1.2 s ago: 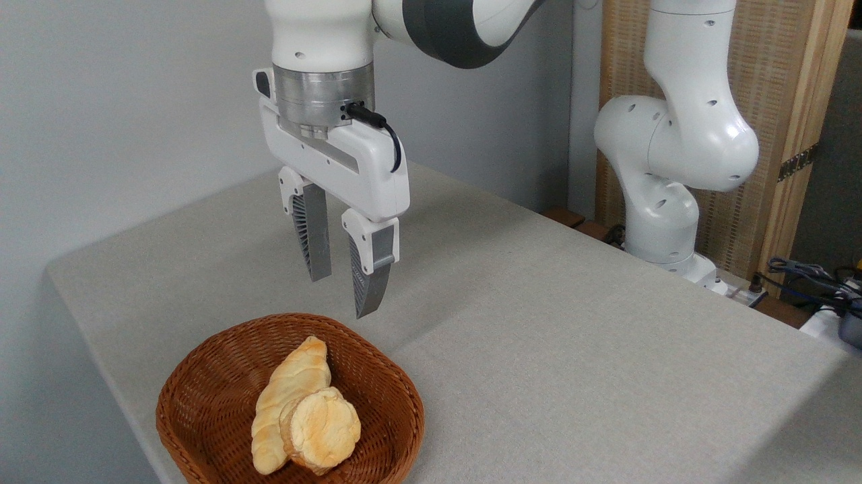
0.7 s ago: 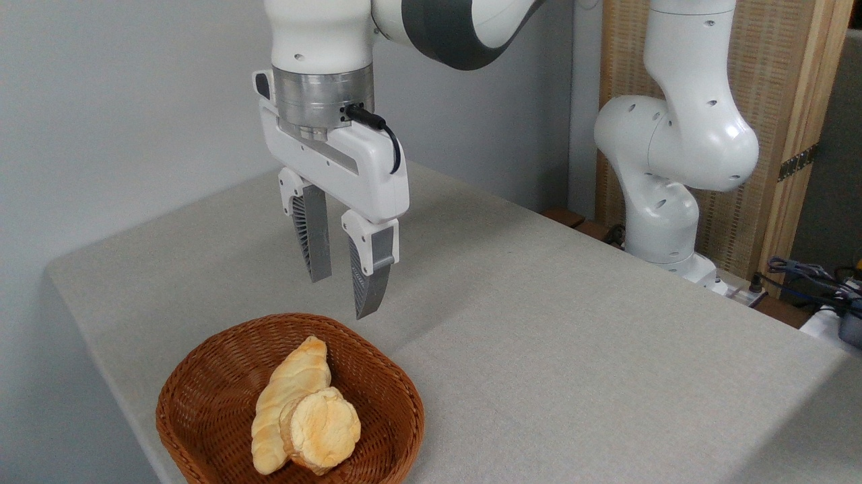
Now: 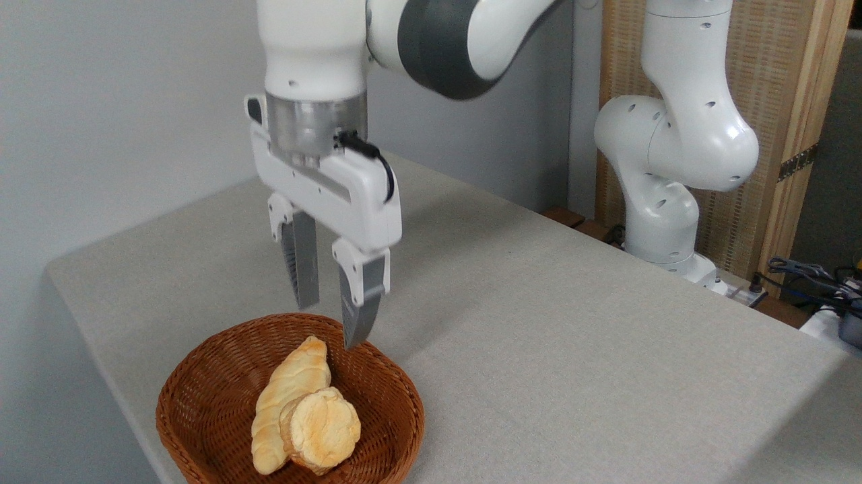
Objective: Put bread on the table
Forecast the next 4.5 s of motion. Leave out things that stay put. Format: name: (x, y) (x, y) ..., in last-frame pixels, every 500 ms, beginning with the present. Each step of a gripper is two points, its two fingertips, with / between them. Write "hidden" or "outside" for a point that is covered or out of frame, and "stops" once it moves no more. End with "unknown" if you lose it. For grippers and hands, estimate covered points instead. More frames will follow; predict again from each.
round bread pastry: (321, 430) (321, 430) (321, 430) (321, 431) (322, 432) (306, 387) (385, 305) (414, 313) (431, 329) (428, 301)
robot gripper: (308, 305)/(354, 346) (300, 378)/(347, 421) (305, 393)/(350, 437) (311, 404)/(348, 443) (317, 410)/(339, 434) (302, 368)/(323, 391) (379, 288)/(400, 309) (407, 290)/(427, 311) (388, 284)/(428, 316) (335, 249)/(376, 283)

